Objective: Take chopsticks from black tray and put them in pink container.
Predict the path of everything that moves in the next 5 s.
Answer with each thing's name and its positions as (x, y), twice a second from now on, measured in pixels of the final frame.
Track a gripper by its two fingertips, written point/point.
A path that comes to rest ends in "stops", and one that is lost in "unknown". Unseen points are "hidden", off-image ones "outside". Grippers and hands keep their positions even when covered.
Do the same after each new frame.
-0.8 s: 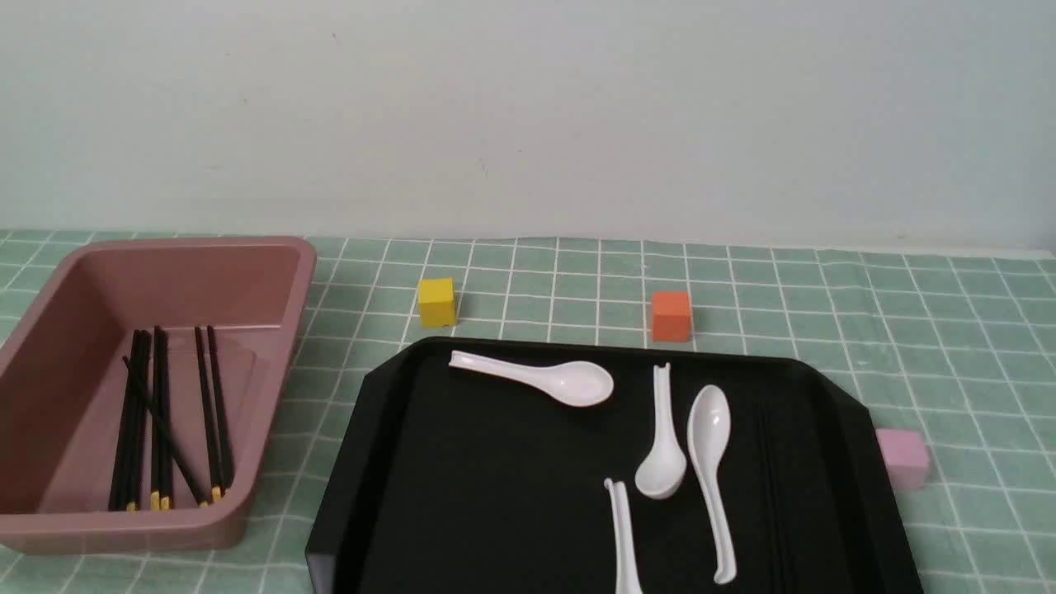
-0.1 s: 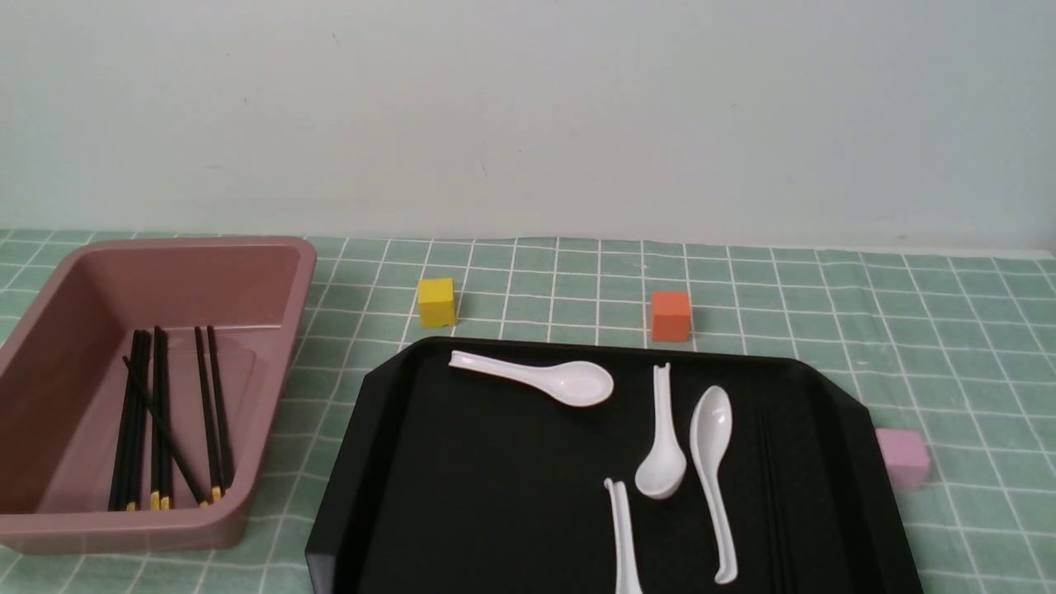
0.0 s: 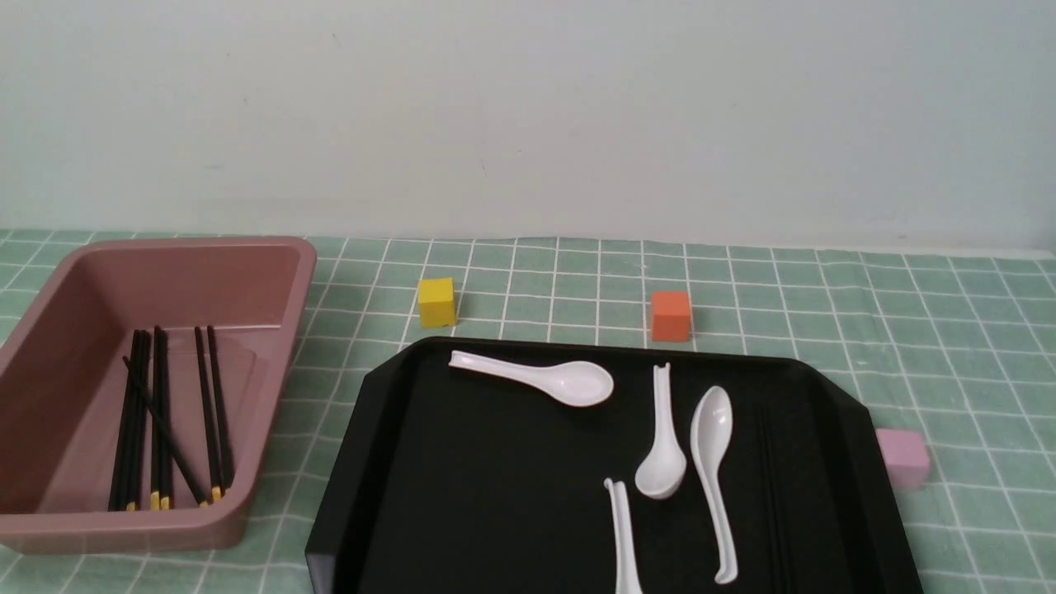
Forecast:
black chopsticks with gold ends: (774, 507) (774, 507) (774, 507) (774, 507) (774, 507) (774, 507) (774, 507) (699, 430) (424, 252) (201, 382) (178, 418)
robot's right gripper: outside outside outside outside (861, 555)/(896, 563) outside outside (804, 590)/(826, 591) (414, 325)/(435, 325) (135, 407)/(168, 402) (237, 278)/(267, 266)

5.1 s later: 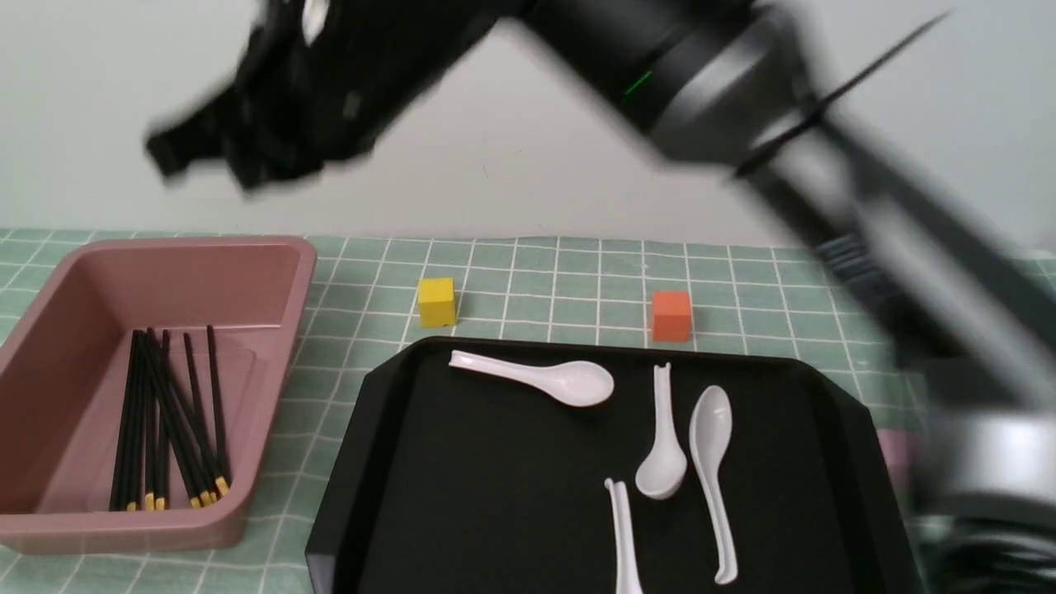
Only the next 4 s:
robot's right gripper: (243, 166)/(258, 161) outside (1002, 455)/(1003, 453) (951, 517)/(952, 514) (950, 518)/(953, 513) outside outside stops

